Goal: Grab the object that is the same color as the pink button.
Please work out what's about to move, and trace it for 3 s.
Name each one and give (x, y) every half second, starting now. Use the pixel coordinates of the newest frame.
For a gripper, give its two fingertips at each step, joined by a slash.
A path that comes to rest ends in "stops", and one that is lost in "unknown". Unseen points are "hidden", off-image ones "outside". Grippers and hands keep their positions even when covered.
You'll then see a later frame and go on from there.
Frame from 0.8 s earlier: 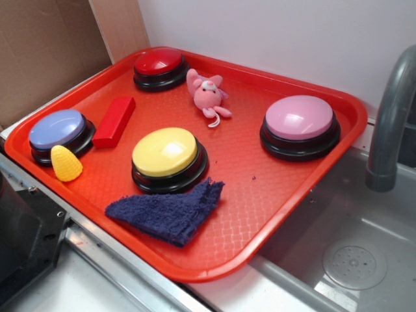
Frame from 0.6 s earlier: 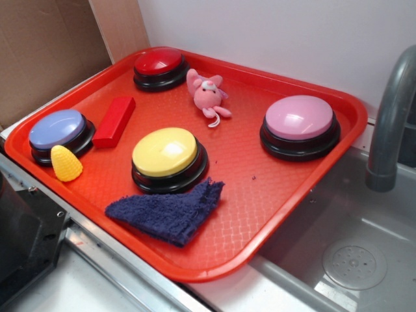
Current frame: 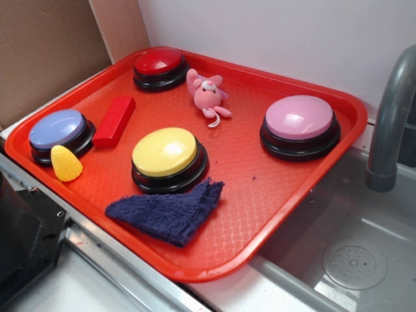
pink plush bunny: (207, 94) (207, 94) (207, 94) (207, 94) (208, 93) (203, 95) (183, 87)
robot's right gripper: outside (137, 37)/(198, 24) (159, 81)/(213, 70) (175, 95)/(223, 87) (191, 101)/(236, 93) (198, 98)/(226, 95) (182, 88)/(206, 92)

